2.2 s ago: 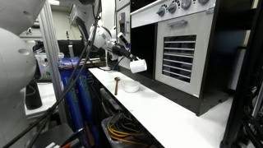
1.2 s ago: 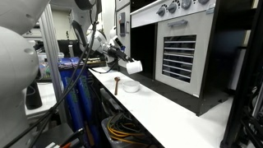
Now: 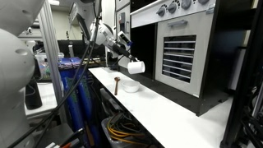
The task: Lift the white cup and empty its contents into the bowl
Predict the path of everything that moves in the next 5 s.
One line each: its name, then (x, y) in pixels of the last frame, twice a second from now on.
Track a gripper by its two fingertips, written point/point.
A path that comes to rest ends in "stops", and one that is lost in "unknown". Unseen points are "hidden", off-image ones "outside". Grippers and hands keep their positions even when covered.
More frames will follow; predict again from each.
white cup: (136, 67) (137, 67) (133, 66) (129, 64) (128, 63) (128, 63) (130, 63) (131, 64) (132, 65) (133, 66) (134, 67)
gripper: (135, 60)/(134, 60) (136, 59)/(135, 58) (134, 57)/(133, 57) (130, 55)/(129, 55) (129, 54)/(128, 54) (130, 54)/(130, 55) (132, 56)/(131, 56) (133, 57)/(132, 58) (135, 58)/(134, 59) (136, 59)/(135, 60) (136, 60)/(135, 61)

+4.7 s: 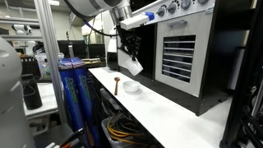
white cup: (134, 66) (135, 68) (141, 69) (147, 70) (144, 73) (141, 76) (139, 81) (139, 85) (139, 88) (139, 92) (139, 95)
gripper: (136, 59)/(135, 60) (137, 61)/(136, 62) (142, 66)/(140, 67) (151, 66)/(149, 67) (148, 69)/(147, 70) (146, 75)/(144, 76) (144, 80)/(142, 80) (144, 85)/(142, 86) (143, 88)/(141, 89) (143, 92)/(142, 92) (144, 94)/(142, 95)

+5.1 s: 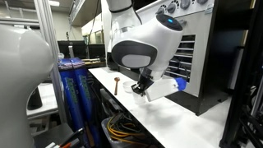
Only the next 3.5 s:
gripper: (144, 94)/(142, 95) (144, 95)/(142, 96) (148, 93)/(138, 98) (151, 86)/(137, 93) (152, 75)/(138, 81) (154, 59)/(140, 65) (151, 46)/(135, 50) (146, 37)/(129, 41)

